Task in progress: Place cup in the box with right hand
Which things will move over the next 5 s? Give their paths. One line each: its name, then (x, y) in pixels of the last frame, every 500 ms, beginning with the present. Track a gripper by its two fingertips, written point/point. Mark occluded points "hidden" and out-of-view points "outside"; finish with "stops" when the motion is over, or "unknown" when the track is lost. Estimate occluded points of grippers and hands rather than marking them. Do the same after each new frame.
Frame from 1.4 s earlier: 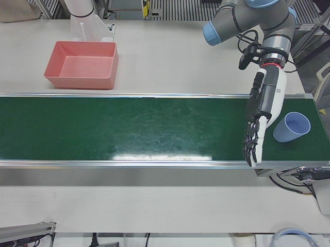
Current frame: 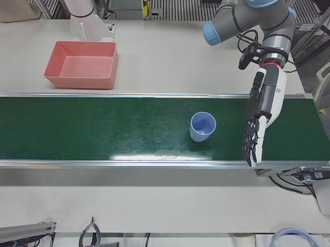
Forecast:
blue plastic cup: (203, 127) (168, 126) (133, 126) (99, 126) (66, 126) (33, 126) (10, 128) hidden hidden hidden hidden

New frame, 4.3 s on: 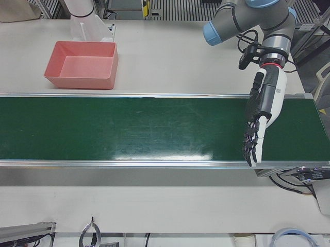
blue plastic cup: hidden hidden hidden hidden hidden (41, 22) (49, 32) (63, 50) (77, 68) (83, 76) (82, 77)
curved metal gripper: (92, 217)/(93, 217) (92, 217)/(93, 217) (92, 217)/(93, 217) (92, 217)/(93, 217) (92, 217)/(93, 217) (92, 217)/(93, 217) (92, 217)/(93, 217) (92, 217)/(93, 217) (92, 217)/(93, 217) (78, 218)/(93, 215) (63, 219)/(93, 214)

